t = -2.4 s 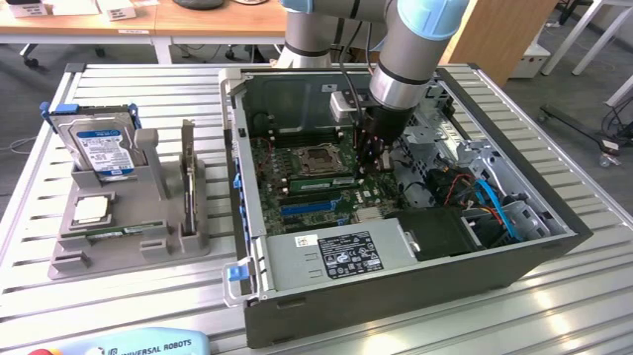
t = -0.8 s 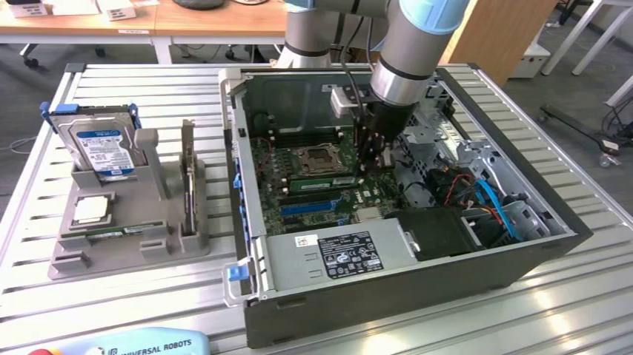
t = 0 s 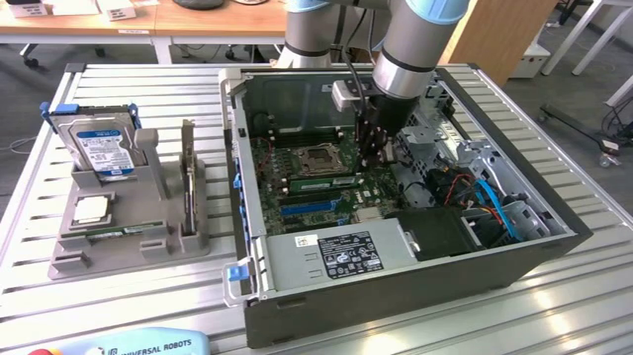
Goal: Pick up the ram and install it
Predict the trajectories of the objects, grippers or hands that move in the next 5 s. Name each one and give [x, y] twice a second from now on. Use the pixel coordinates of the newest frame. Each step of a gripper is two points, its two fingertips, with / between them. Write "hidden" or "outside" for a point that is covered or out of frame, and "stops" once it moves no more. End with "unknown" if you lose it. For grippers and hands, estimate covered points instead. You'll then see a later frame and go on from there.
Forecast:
gripper: [361, 170]/[361, 170] [360, 170]/[361, 170] [354, 171]/[354, 171] [346, 172]/[346, 172] [336, 173]/[336, 173] [326, 174]/[327, 174] [319, 174]/[320, 174] [314, 175]/[314, 175] stops

